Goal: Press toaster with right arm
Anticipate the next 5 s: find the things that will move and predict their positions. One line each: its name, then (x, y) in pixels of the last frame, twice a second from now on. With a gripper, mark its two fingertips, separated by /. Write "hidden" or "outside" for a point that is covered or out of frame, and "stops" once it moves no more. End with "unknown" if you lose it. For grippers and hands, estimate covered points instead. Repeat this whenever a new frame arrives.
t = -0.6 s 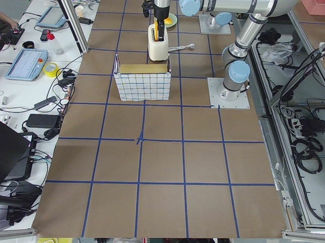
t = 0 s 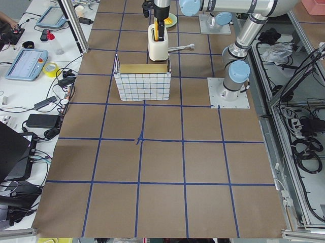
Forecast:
robot's right gripper: outside outside outside outside outside outside (159, 9)/(159, 9) (158, 17)/(158, 17) (158, 18)/(158, 18) (159, 20)/(159, 20) (160, 21)/(160, 21)

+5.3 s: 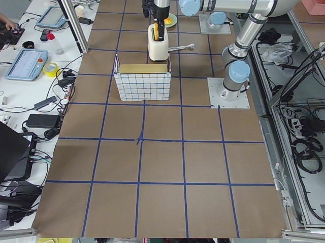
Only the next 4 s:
robot's right gripper: (160, 22)/(160, 22) (159, 23)/(159, 23) (160, 25)/(160, 25) (159, 24)/(159, 24) (156, 15)/(156, 15) outside outside outside outside

